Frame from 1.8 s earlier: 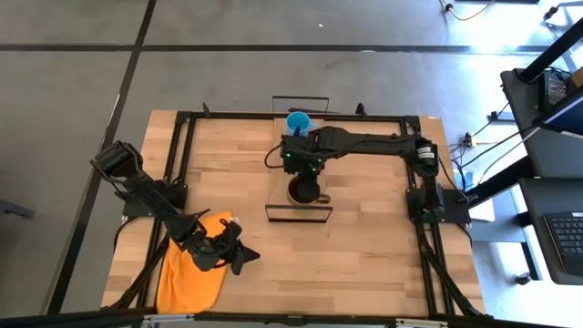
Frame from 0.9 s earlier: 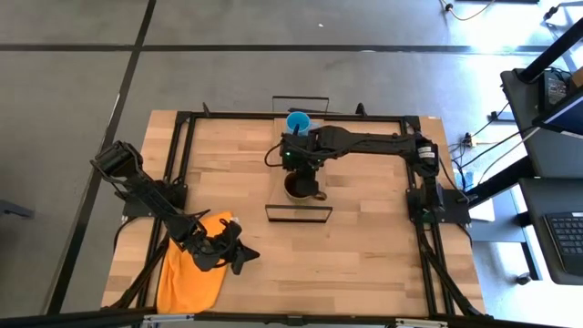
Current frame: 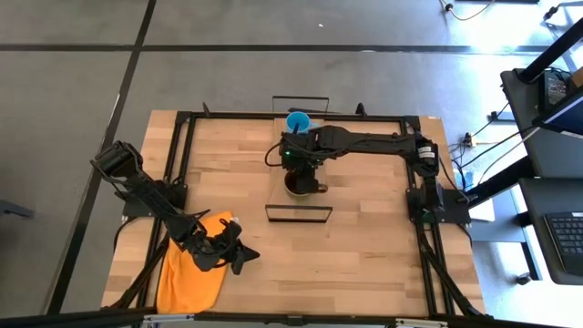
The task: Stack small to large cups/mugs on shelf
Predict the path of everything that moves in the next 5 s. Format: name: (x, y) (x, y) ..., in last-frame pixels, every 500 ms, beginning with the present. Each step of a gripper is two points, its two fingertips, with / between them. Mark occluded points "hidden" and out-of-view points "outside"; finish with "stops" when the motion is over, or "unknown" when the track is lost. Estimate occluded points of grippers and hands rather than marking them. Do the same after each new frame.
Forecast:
robot's left gripper: (260, 255)/(260, 255) (259, 254)/(260, 255) (259, 256)/(259, 256) (260, 255)/(260, 256) (268, 221)/(268, 222) (235, 266)/(234, 267) (228, 255)/(226, 256) (238, 160)/(237, 161) (225, 171)/(225, 172) (230, 185)/(230, 186) (231, 196)/(230, 197)
robot's right gripper: (299, 172)/(299, 167) (300, 172)/(300, 167) (300, 169)/(301, 164) (313, 178)/(314, 173) (324, 199)/(324, 193) (324, 269)/(321, 261) (303, 261)/(298, 257) (324, 177)/(321, 173) (339, 188)/(336, 183) (345, 195)/(343, 191) (351, 196)/(349, 192)

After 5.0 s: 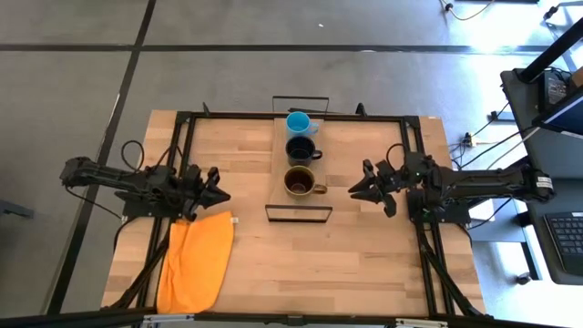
robot's right gripper: (351, 196)/(349, 192) (355, 200)/(352, 196) (357, 186)/(355, 182) (355, 185)/(354, 181) (361, 192)/(359, 188) (368, 184)/(366, 180) (372, 190)/(370, 185) (370, 195)/(369, 190) stops

